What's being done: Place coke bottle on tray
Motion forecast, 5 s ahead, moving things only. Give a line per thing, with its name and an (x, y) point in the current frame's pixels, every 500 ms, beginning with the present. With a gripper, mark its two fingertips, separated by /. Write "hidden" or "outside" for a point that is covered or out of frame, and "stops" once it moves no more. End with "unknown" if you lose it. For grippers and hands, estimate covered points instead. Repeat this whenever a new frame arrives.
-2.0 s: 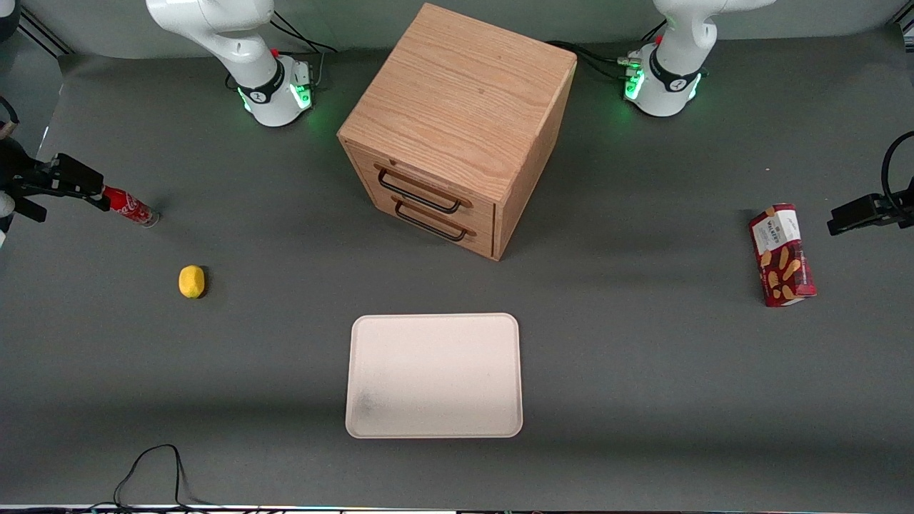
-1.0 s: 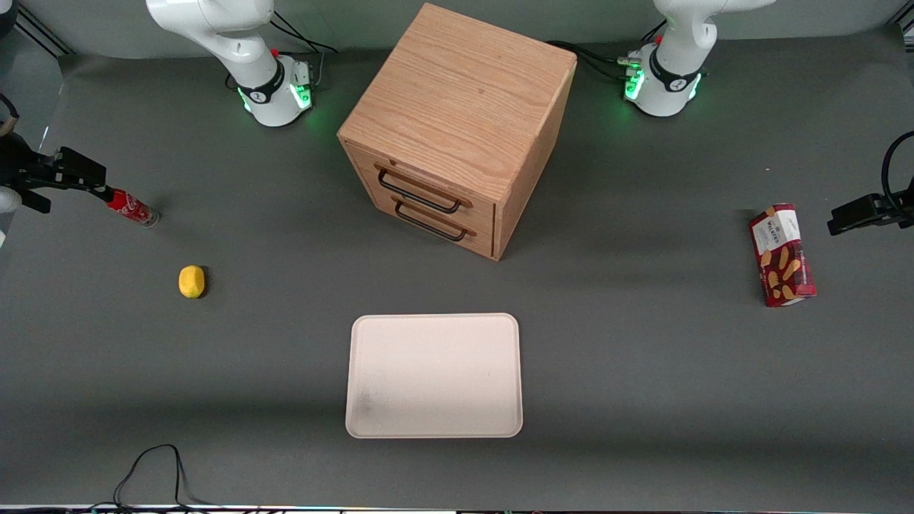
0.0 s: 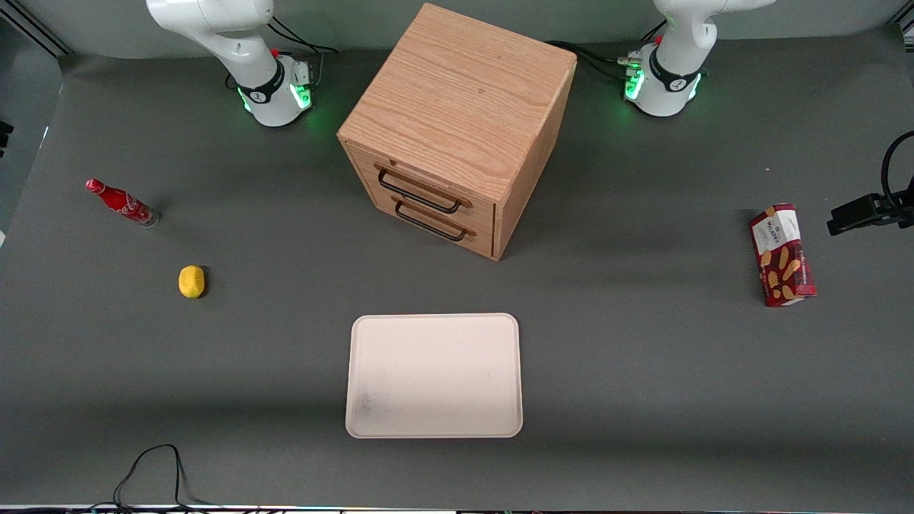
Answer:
gripper: outside/(8, 146) outside outside (4, 162)/(50, 152) (45, 184)/(87, 175) (73, 190)/(111, 182) (83, 193)/(121, 184) (88, 193)/(125, 184) (90, 193)/(126, 183) (103, 193)/(122, 188) (105, 193)/(118, 190)

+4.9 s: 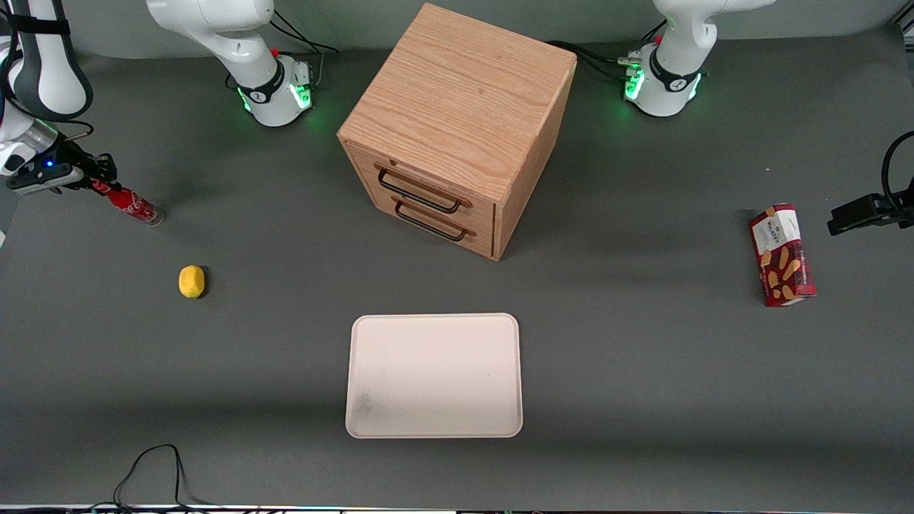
red coke bottle: (130, 203) (108, 200) (42, 188) (58, 226) (74, 265) (152, 294) (257, 319) (323, 342) (341, 362) (354, 381) (357, 386)
gripper: (106, 193)/(119, 190) (82, 190)/(95, 186) outside/(16, 166) outside (1, 242)/(22, 231) (146, 309)/(166, 299) (260, 329)/(279, 323) (303, 324)/(322, 320) (322, 353)/(339, 349) (337, 375)/(354, 371) (342, 380)/(357, 376)

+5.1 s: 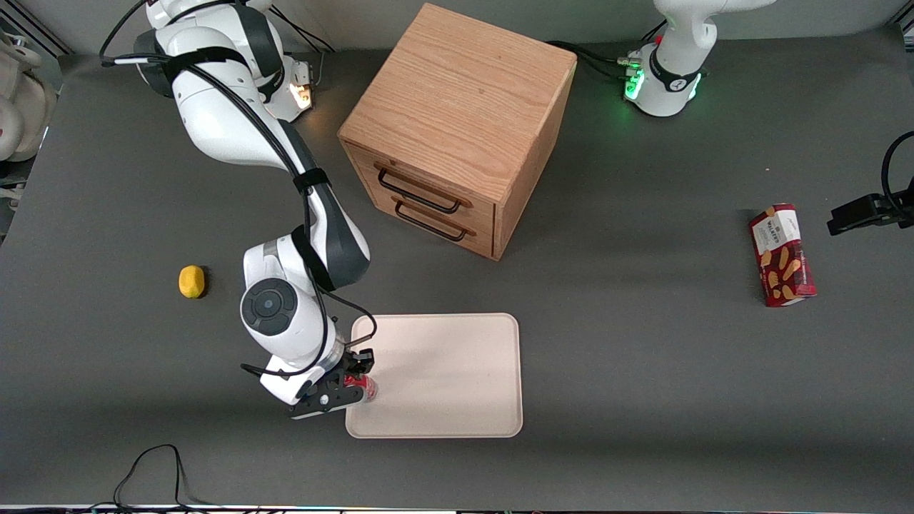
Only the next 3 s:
gripper: (341, 381)/(358, 377) (321, 382)/(367, 372) (251, 315)/(306, 305) (115, 220)/(170, 213) (64, 203)/(118, 198) (59, 212)/(115, 208) unknown

